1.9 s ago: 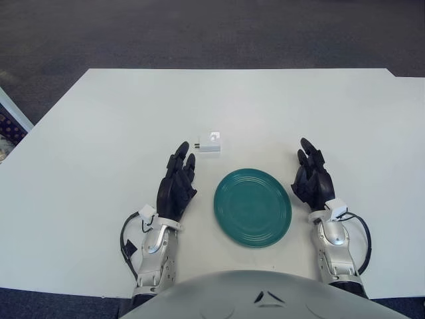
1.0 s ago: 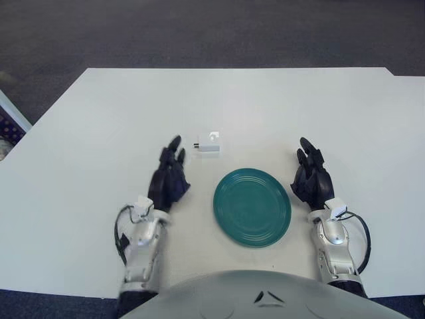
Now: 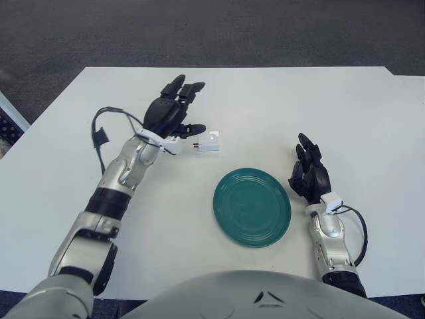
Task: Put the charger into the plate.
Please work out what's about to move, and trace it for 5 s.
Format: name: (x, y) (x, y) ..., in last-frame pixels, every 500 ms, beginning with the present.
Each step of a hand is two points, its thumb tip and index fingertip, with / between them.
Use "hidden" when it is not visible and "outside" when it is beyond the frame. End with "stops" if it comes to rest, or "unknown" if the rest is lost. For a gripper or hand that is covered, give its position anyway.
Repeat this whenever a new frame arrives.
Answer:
white charger: (209, 142) (209, 142) (209, 142) (209, 142) (209, 142) (209, 142) (209, 142) (209, 138) (209, 137) (210, 130) (222, 136)
left robot hand: (205, 128)/(204, 84) (210, 140)/(215, 102) (211, 143)/(218, 108) (211, 146)/(218, 115) (211, 152)/(218, 124) (209, 158)/(215, 130) (211, 158)/(216, 130) (213, 151)/(214, 126) (213, 150)/(216, 125) (214, 146)/(219, 118) (222, 154)/(235, 123)

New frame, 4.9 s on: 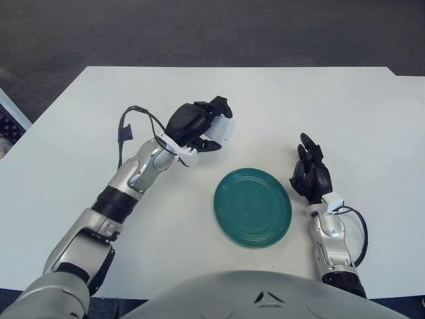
white charger: (218, 129) (234, 162) (243, 187) (245, 198) (246, 200) (247, 202) (246, 207) (248, 211) (246, 210) (244, 208) (242, 207)
left robot hand: (220, 147)/(230, 116) (230, 181)/(253, 148) (232, 202)/(262, 176) (232, 211)/(264, 189) (232, 212)/(264, 191) (233, 214)/(266, 193) (233, 219)/(268, 199) (234, 222)/(269, 202) (230, 220)/(269, 199) (226, 218)/(268, 195) (222, 216)/(268, 192)
right robot hand: (291, 180)/(302, 134) (290, 181)/(301, 136) (293, 169)/(299, 136) (293, 164)/(298, 136) (292, 164)/(297, 136) (291, 164)/(297, 136) stops

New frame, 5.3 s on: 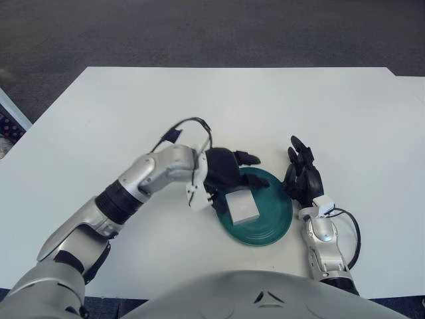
left robot hand: (223, 213)/(269, 185) (234, 158)/(260, 112) (220, 153)/(223, 100) (203, 165)/(197, 118) (210, 161)/(202, 107) (207, 155)/(206, 106) (204, 170)/(200, 119) (200, 185)/(194, 133) (197, 199)/(189, 146) (199, 204)/(190, 152) (197, 203)/(186, 152)
right robot hand: (290, 165)/(293, 137) (288, 173)/(294, 137) (284, 181)/(294, 135) (286, 171)/(296, 128) (286, 161)/(296, 120) (288, 158)/(296, 117) (292, 170)/(300, 126) (296, 182)/(303, 136) (301, 193)/(307, 145) (298, 191)/(303, 143) (294, 188)/(299, 141)

